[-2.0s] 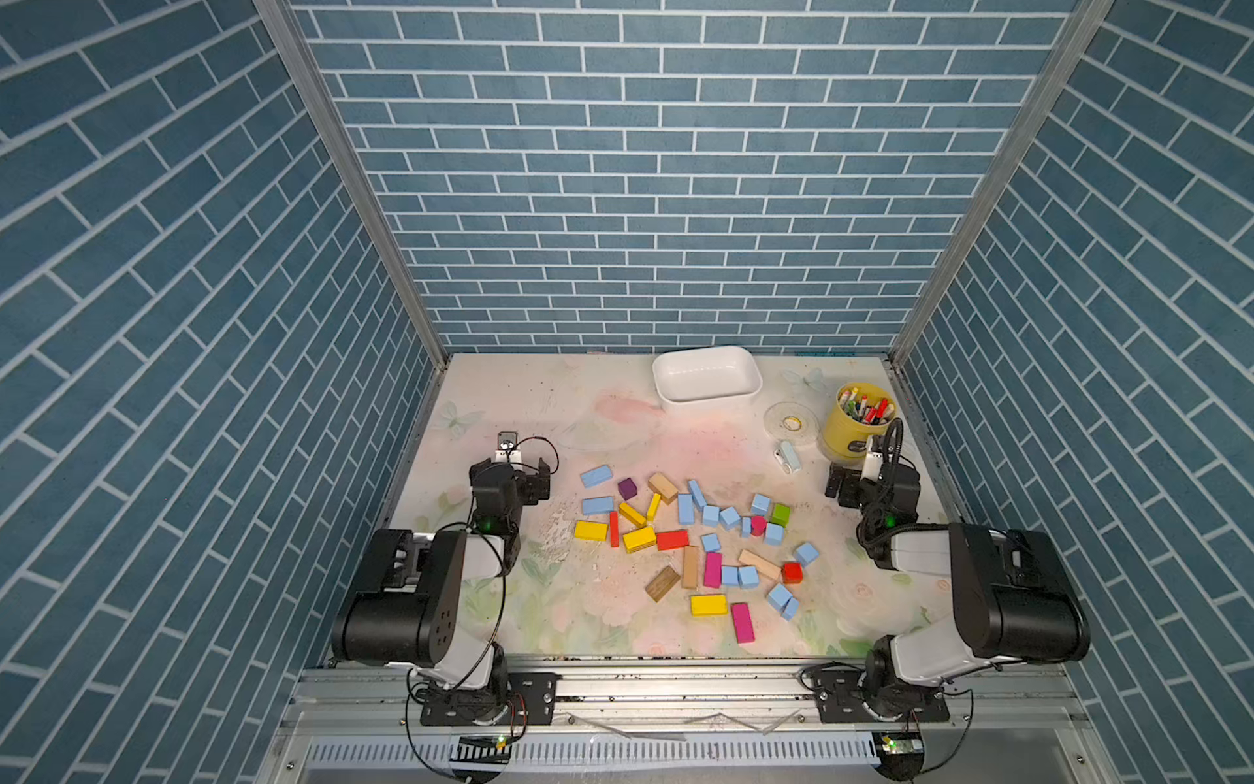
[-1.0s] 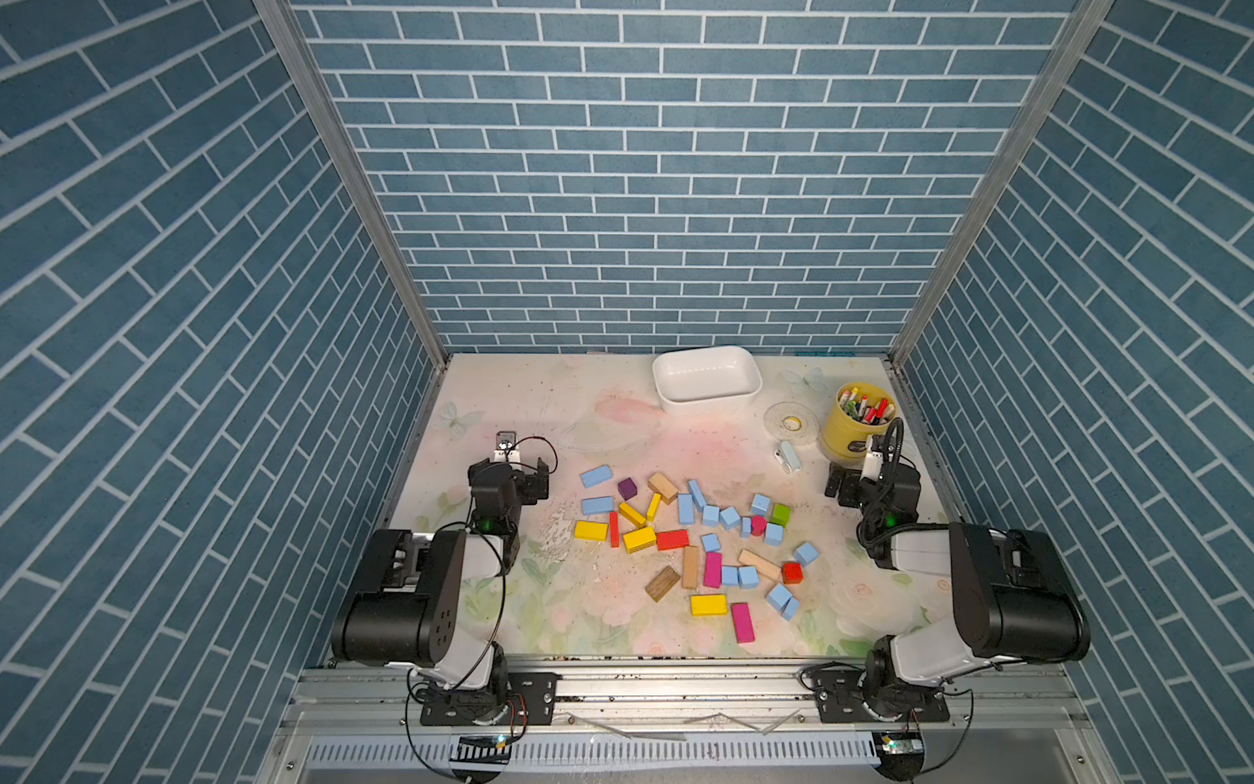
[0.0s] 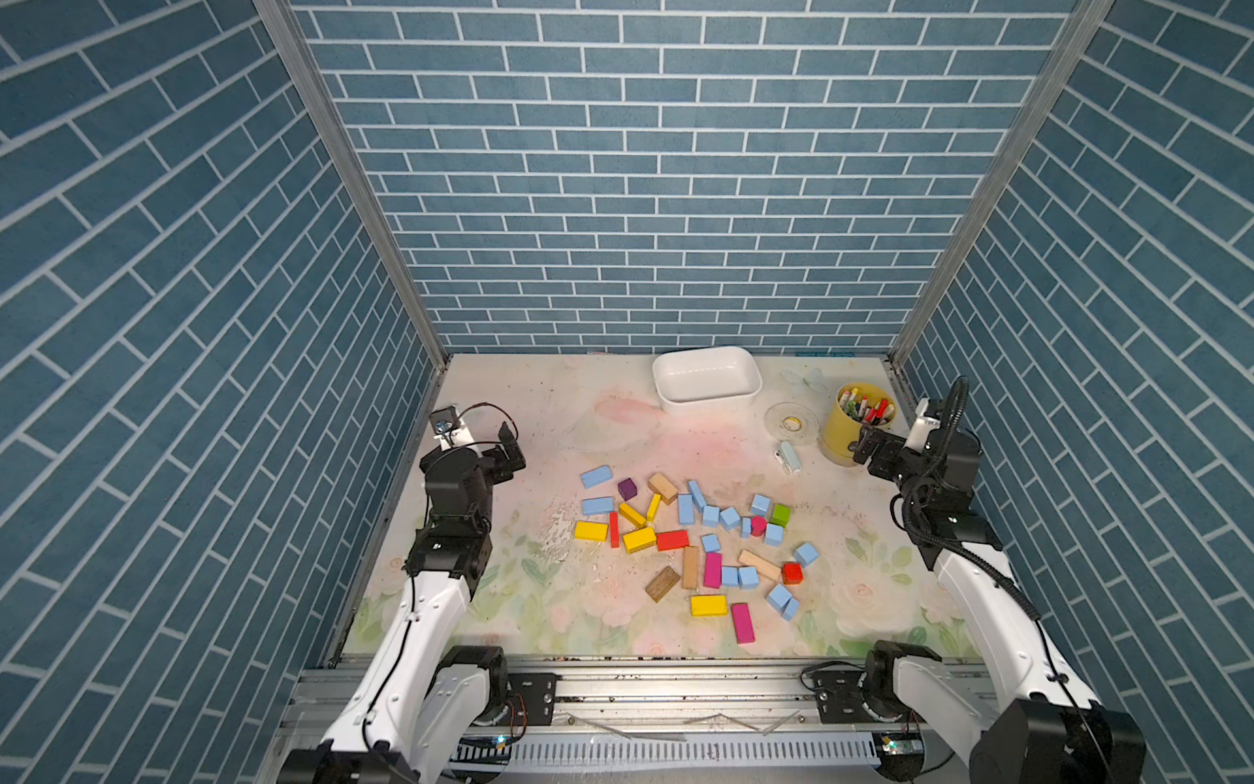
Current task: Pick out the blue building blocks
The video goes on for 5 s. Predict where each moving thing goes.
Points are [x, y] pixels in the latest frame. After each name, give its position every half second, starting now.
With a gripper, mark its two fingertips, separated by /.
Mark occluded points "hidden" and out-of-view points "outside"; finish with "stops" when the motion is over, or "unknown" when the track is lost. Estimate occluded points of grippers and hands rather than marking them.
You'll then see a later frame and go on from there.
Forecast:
robot's left gripper: [450, 441]/[505, 425] [469, 456]/[523, 442] [516, 462]/[564, 461] [542, 472]/[587, 478] stops
robot's right gripper: [863, 427]/[912, 443] [839, 451]/[885, 464] [797, 475]/[841, 477] [777, 487]/[815, 484] [730, 486]/[762, 477] [699, 490]/[722, 481] [695, 499]/[708, 494] [699, 499]/[705, 496] [718, 405]/[725, 404] [732, 384]/[738, 383] [743, 371]/[757, 371]

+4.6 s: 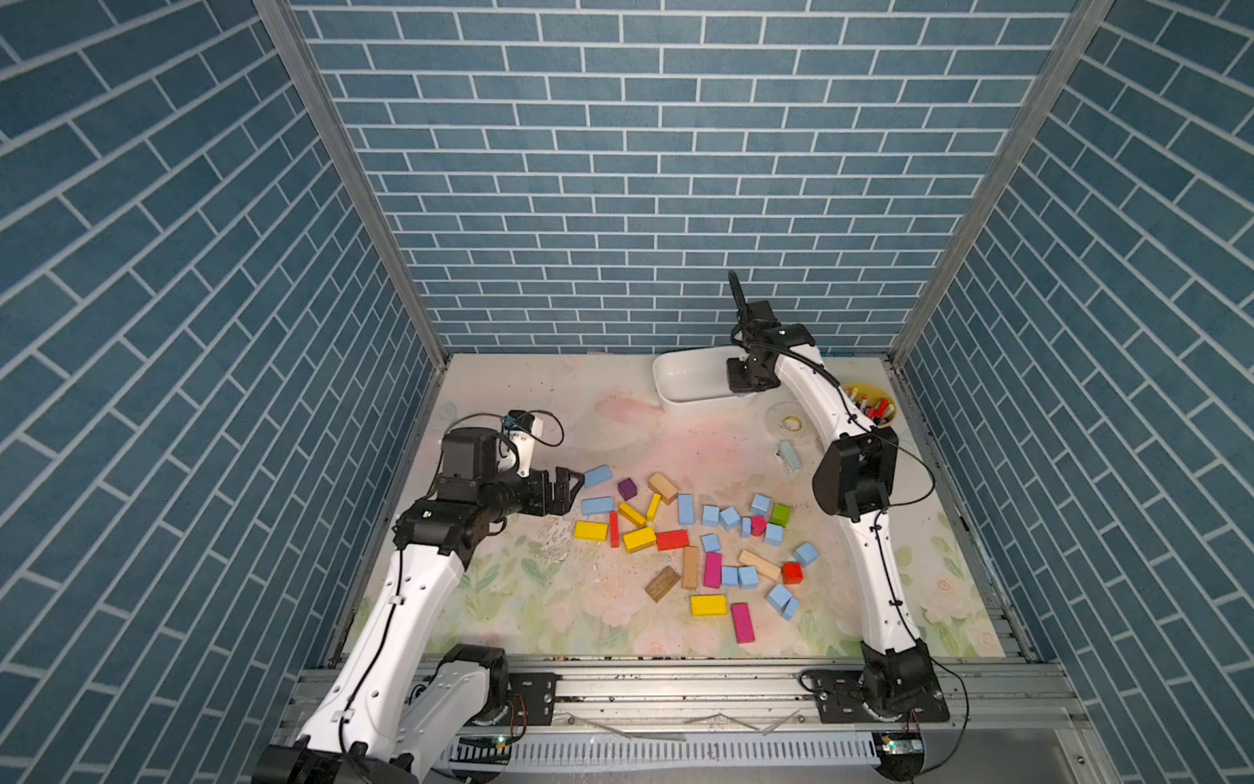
white plastic tray: [707, 376] [707, 376] [707, 376] [707, 376] [707, 376] [707, 376] [705, 381] [696, 402] [686, 423] [680, 435] [680, 435]
narrow light blue block: hidden hidden [715, 384] [715, 384] [715, 384] [715, 384] [714, 389] [708, 410] [701, 432] [698, 445] [698, 445]
robot's left gripper: [538, 473]/[584, 479] [538, 473]/[584, 479] [536, 473]/[582, 478] [535, 465]/[581, 456] [606, 389]/[644, 378] [644, 375]/[670, 369] [649, 396]/[663, 393] [655, 394]/[658, 393] [631, 421]/[634, 421] [613, 440]/[629, 438] [565, 437]/[605, 432]
robot's right gripper: [737, 384]/[743, 384] [738, 369]/[761, 368] [745, 336]/[779, 335] [763, 373]/[802, 372] [797, 439]/[840, 434] [823, 463]/[869, 459] [831, 477]/[877, 474] [831, 481]/[878, 478] [827, 491]/[873, 490] stops

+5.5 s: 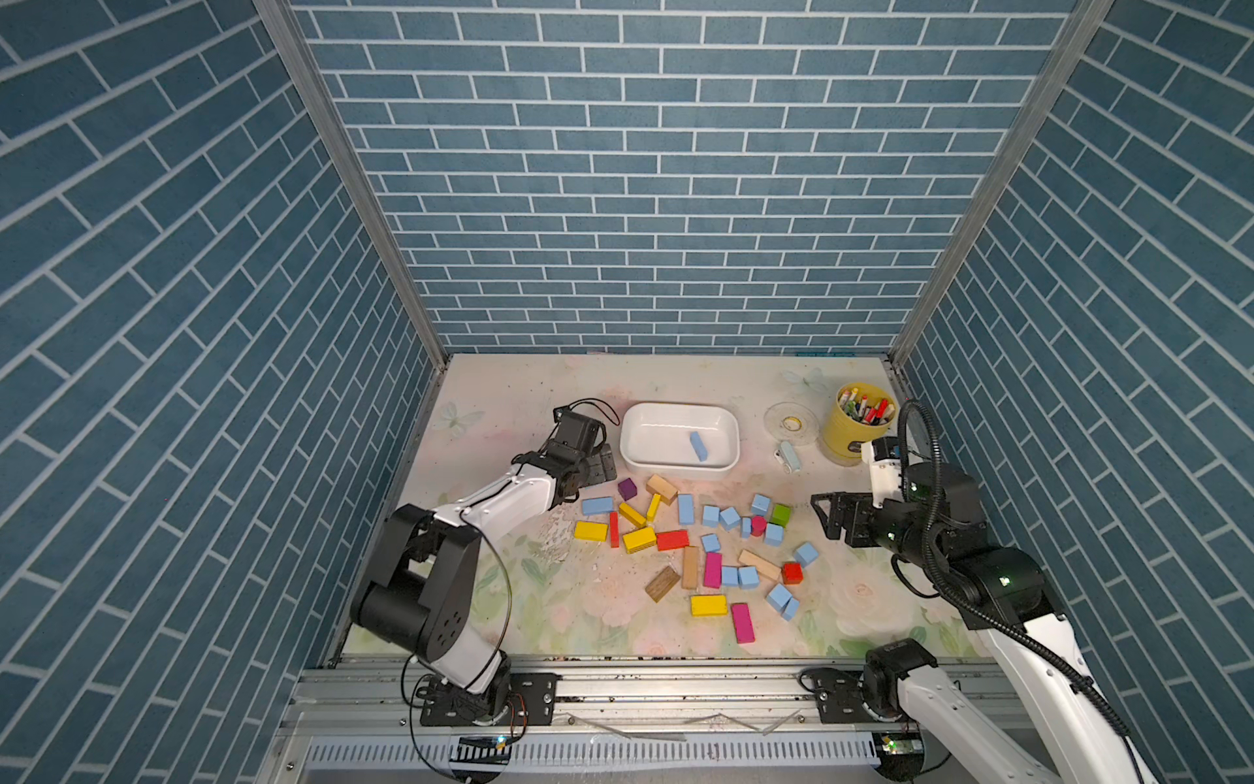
robot's left gripper: [561, 470]/[605, 460] [571, 477]/[609, 466] [577, 479]/[611, 469] [579, 479]/[608, 472] [572, 474]/[601, 468] [611, 397]/[643, 395] [671, 410]/[700, 413] [688, 415]/[726, 419] [660, 397]/[709, 401] [596, 439]/[649, 445] [565, 477]/[617, 477]

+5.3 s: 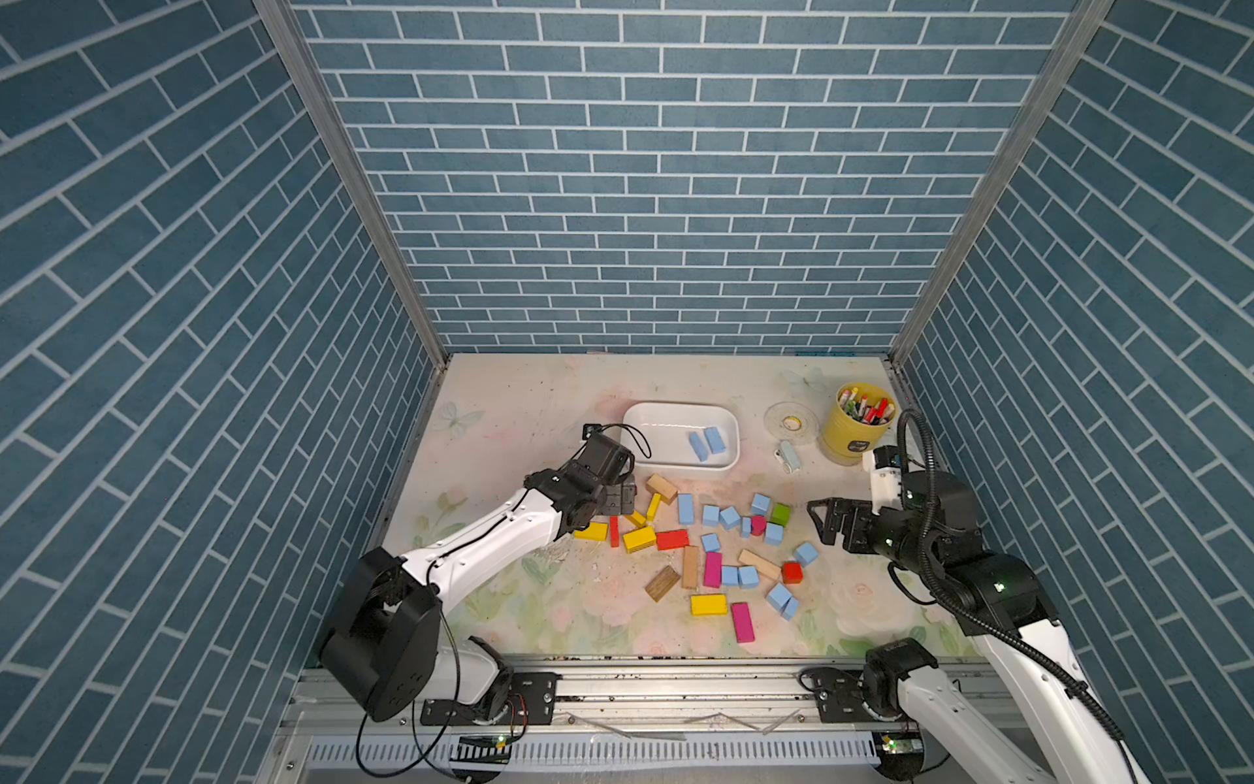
robot's left gripper: [573, 488]/[624, 490] [577, 498]/[619, 498] [579, 503]/[615, 503] [584, 505]/[614, 505] [581, 500]/[610, 499] [593, 437]/[625, 435] [642, 426]/[670, 424] [658, 428]/[685, 428] [668, 436]/[695, 436] [663, 429]/[703, 428] [638, 407]/[688, 405]

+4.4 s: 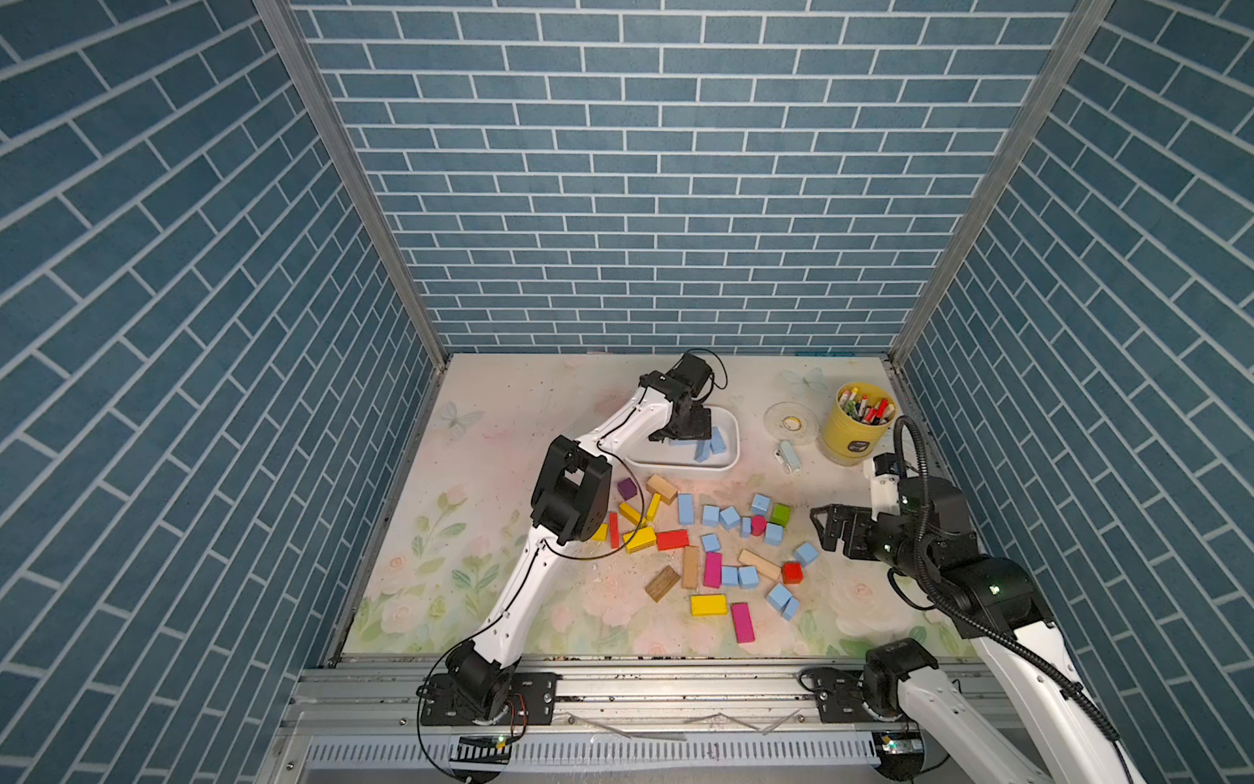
robot's left gripper: [666, 433]/[703, 432] [644, 402]/[693, 400] [610, 451]/[661, 451] [588, 487]/[639, 489] [614, 498]/[662, 506] [625, 496]/[673, 506] [627, 491]/[674, 503] [628, 490]/[676, 502] [614, 481]/[663, 492] [599, 473]/[650, 482] [595, 470]/[647, 478]
robot's right gripper: [812, 513]/[861, 519] [806, 511]/[854, 517] [796, 513]/[841, 519] [782, 522]/[823, 529] [783, 533]/[823, 534] [779, 536]/[815, 537] [765, 533]/[794, 533] [761, 532]/[780, 531] [767, 519]/[782, 519] [743, 462]/[757, 462] [698, 429]/[711, 429]

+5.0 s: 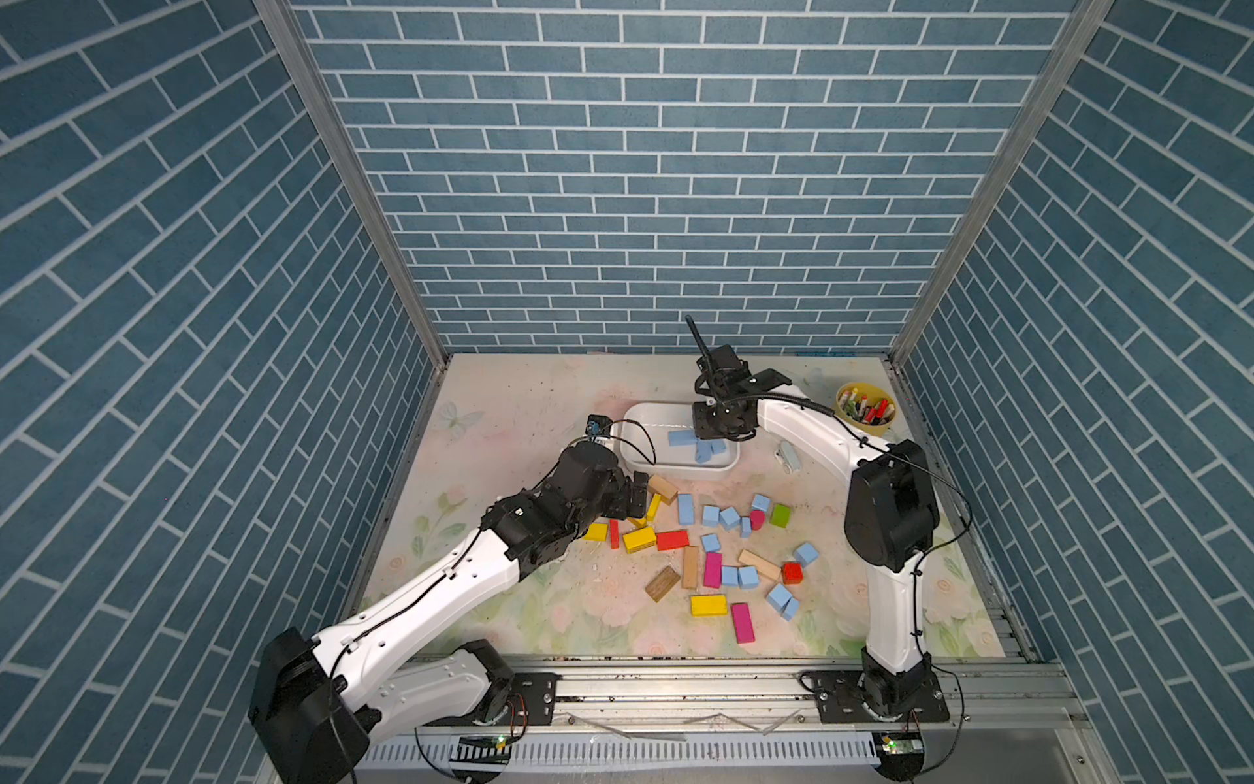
robot's left gripper: [595, 470]/[647, 478] [592, 471]/[645, 479] [591, 472]/[643, 481] [595, 481]/[646, 490] [616, 487]/[665, 498] [671, 485]/[713, 500] [687, 500]/[719, 518] [692, 504]/[719, 520] [700, 504]/[723, 518] stops
robot's right gripper: [698, 429]/[711, 429] [687, 431]/[699, 429] [679, 426]/[707, 423] [710, 418]/[744, 415] [754, 490]/[789, 485] [777, 519]/[812, 514] [787, 520]/[830, 517] [800, 526]/[848, 529] stops

